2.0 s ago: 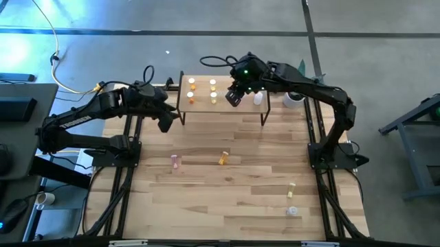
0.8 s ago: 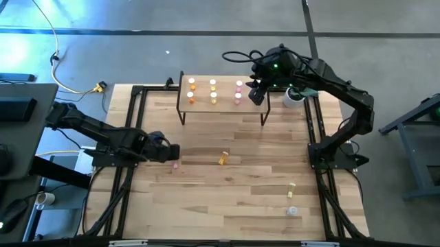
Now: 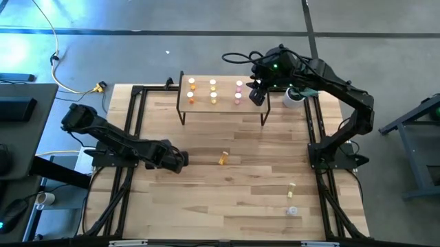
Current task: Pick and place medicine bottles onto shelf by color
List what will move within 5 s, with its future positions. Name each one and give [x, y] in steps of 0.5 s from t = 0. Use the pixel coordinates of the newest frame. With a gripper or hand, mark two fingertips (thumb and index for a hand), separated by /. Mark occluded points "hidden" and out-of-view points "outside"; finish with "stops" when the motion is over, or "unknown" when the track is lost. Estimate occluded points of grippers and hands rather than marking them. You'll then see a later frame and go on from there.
pink medicine bottle: hidden hidden hidden hidden hidden [229, 126] [235, 116] [236, 112] [236, 111] stops
robot's left gripper: [171, 163]/[177, 162] [169, 165]/[175, 164] [172, 166]/[175, 167] [183, 167]/[186, 168] [213, 148]/[215, 150] [230, 126]/[231, 129] [237, 115]/[238, 119] [238, 113]/[239, 117] [238, 111]/[239, 115] stops
robot's right gripper: [247, 84]/[251, 78] [247, 84]/[251, 78] [247, 84]/[251, 78] [245, 89]/[248, 83] [244, 91]/[247, 86] [239, 96]/[243, 89] [236, 103]/[237, 95] [232, 112]/[233, 103] [234, 111]/[236, 102] stops

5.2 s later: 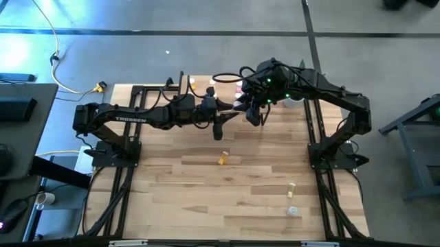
pink medicine bottle: [236, 108] [236, 104] [240, 92] [245, 73] [245, 72] [240, 84] [237, 98] [236, 108] [239, 112] [239, 110] [238, 108]
robot's left gripper: [238, 108]/[239, 112] [236, 107]/[238, 117] [224, 94]/[229, 104] [218, 85]/[223, 94] [213, 82]/[217, 91] [205, 77]/[210, 86] stops
robot's right gripper: [235, 108]/[236, 103] [235, 106]/[236, 102] [237, 94]/[240, 90] [243, 71]/[246, 67] [244, 70]/[246, 66] [238, 84]/[240, 81] [236, 98]/[239, 94] [234, 109]/[236, 105] [233, 113]/[236, 110] [237, 104]/[240, 100] [234, 107]/[237, 104]

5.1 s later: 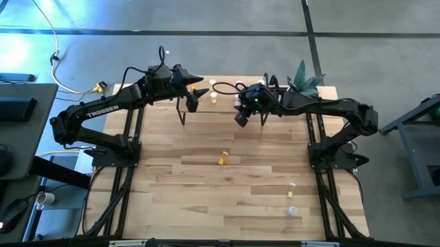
robot's left gripper: [204, 79]/[209, 89] [204, 79]/[209, 88] [204, 79]/[209, 88] [203, 78]/[208, 87] [203, 78]/[208, 87] [203, 78]/[208, 87] [203, 78]/[208, 87] [203, 78]/[208, 87] [202, 80]/[207, 89] [194, 81]/[198, 90] [193, 81]/[198, 90]
robot's right gripper: [235, 106]/[237, 103] [235, 106]/[237, 102] [236, 103]/[239, 100] [236, 102]/[239, 99] [235, 105]/[238, 102] [235, 105]/[238, 102] [235, 106]/[239, 101] [233, 103]/[237, 97] [236, 99]/[240, 93] [247, 122]/[251, 116] [264, 141]/[269, 135]

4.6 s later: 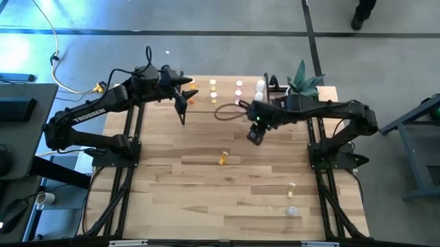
human hand: outside outside outside outside outside outside outside [405, 6]/[406, 12] [391, 21]/[392, 27] [372, 21]/[372, 27] [337, 15]/[339, 23]
robot's left gripper: [193, 81]/[198, 90] [193, 81]/[198, 90] [192, 83]/[197, 91] [190, 92]/[195, 100] [194, 101]/[198, 109] [195, 105]/[199, 114] [195, 105]/[199, 113] [195, 105]/[199, 113] [195, 105]/[199, 113] [195, 107]/[199, 116] [195, 117]/[197, 125]
robot's right gripper: [251, 127]/[255, 121] [267, 145]/[273, 140] [279, 165]/[286, 162] [284, 173]/[291, 170] [288, 183]/[296, 181] [288, 188]/[296, 186] [287, 193]/[295, 192] [286, 193]/[294, 192] [285, 193]/[293, 192] [285, 194]/[289, 194] [268, 194]/[271, 192]

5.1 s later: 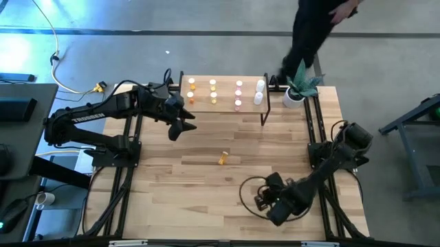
yellow medicine bottle: hidden hidden hidden [206, 150] [207, 149] [208, 149] [207, 148] [207, 148] [203, 141] [195, 122] [192, 101]
human hand: [329, 13]/[331, 22] [316, 10]/[319, 15] outside outside outside [177, 25]/[182, 29] outside outside outside outside outside
robot's left gripper: [195, 119]/[196, 127] [196, 131]/[196, 140] [196, 139]/[194, 149] [200, 140]/[199, 149] [206, 143]/[206, 152] [206, 145]/[206, 151] [206, 146]/[206, 150] [206, 146]/[206, 150] [202, 142]/[202, 146] [193, 121]/[194, 125] [192, 101]/[193, 106]
robot's right gripper: [263, 191]/[266, 190] [233, 179]/[235, 176] [213, 164]/[215, 161] [210, 157]/[210, 153] [210, 155]/[210, 152] [211, 155]/[211, 151] [211, 154]/[211, 151] [211, 155]/[211, 151] [213, 154]/[215, 147] [213, 133]/[217, 128] [223, 104]/[227, 98]

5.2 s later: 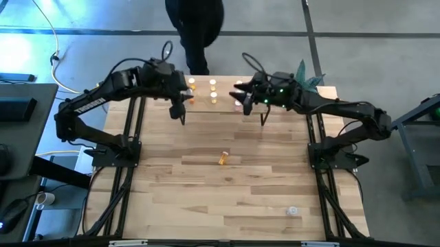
yellow medicine bottle: [191, 93] [201, 87] [211, 96] [213, 99] [213, 100] [212, 100] [212, 99] [211, 100] [212, 100] hidden hidden
human hand: outside outside [267, 38]/[274, 41] [318, 37]/[323, 42] [382, 36]/[384, 43] outside outside outside outside outside outside
robot's left gripper: [192, 92]/[193, 97] [201, 84]/[202, 88] [210, 99]/[211, 103] [211, 103]/[212, 107] [210, 99]/[211, 103] [209, 98]/[210, 102] [208, 99]/[210, 103] [206, 95]/[207, 99] [209, 99]/[210, 103] [210, 102]/[211, 106] [212, 103]/[213, 107]
robot's right gripper: [229, 93]/[233, 87] [238, 79]/[243, 74] [243, 76]/[248, 70] [244, 73]/[250, 68] [244, 73]/[250, 68] [244, 73]/[250, 68] [244, 73]/[250, 68] [244, 73]/[250, 68] [244, 74]/[250, 70] stops

